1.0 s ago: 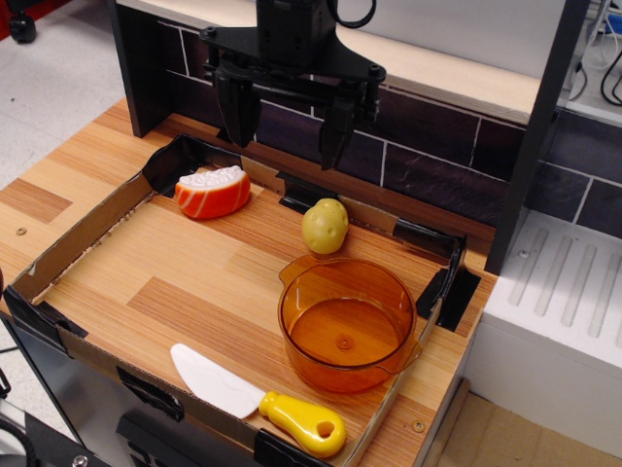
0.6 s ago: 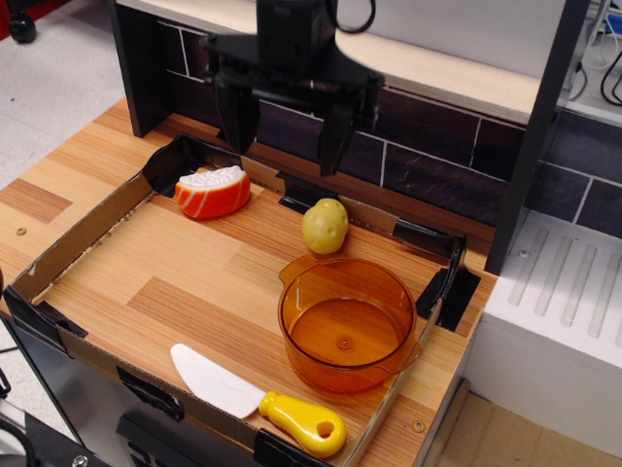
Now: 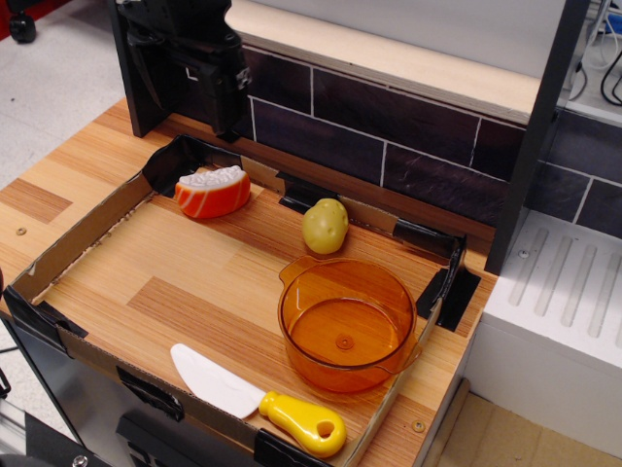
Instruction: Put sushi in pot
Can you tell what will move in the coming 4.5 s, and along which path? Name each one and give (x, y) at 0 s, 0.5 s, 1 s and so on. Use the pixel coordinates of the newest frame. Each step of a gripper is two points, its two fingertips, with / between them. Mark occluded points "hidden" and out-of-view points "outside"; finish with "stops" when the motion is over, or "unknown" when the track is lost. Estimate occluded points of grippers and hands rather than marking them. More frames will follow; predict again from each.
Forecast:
orange and white salmon sushi: (213, 193) (213, 193) (213, 193) (214, 197) (216, 200) (236, 166) (313, 234) (336, 312) (327, 330) (327, 330)
black robot gripper: (161, 110)/(223, 135) (163, 135)/(208, 162) (174, 157)/(210, 183) (185, 177)/(218, 201) (195, 197)/(225, 220) (213, 164)/(251, 187) (284, 233)/(332, 261) (311, 311)/(356, 344) (304, 321)/(358, 363) (300, 240)/(363, 274)

